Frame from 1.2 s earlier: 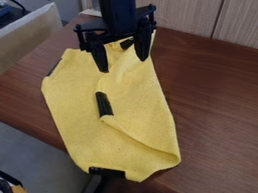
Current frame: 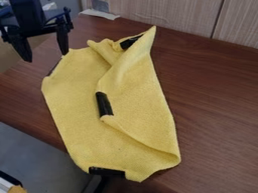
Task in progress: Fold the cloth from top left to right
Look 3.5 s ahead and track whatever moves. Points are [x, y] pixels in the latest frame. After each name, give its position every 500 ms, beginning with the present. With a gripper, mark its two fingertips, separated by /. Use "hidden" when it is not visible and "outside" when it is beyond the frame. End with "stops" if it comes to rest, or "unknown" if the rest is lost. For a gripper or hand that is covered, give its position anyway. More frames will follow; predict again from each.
yellow cloth with black tape: [115, 109] [115, 109] [115, 109] [116, 109] [118, 110] [123, 112] [129, 118] [134, 125]
black robot gripper: [29, 62]/[65, 54] [20, 69]/[54, 61] [31, 81]/[62, 74] [49, 77]/[63, 75] [61, 77]/[67, 75] [83, 76]/[90, 74] [118, 83]/[128, 82] [133, 96]/[148, 96]

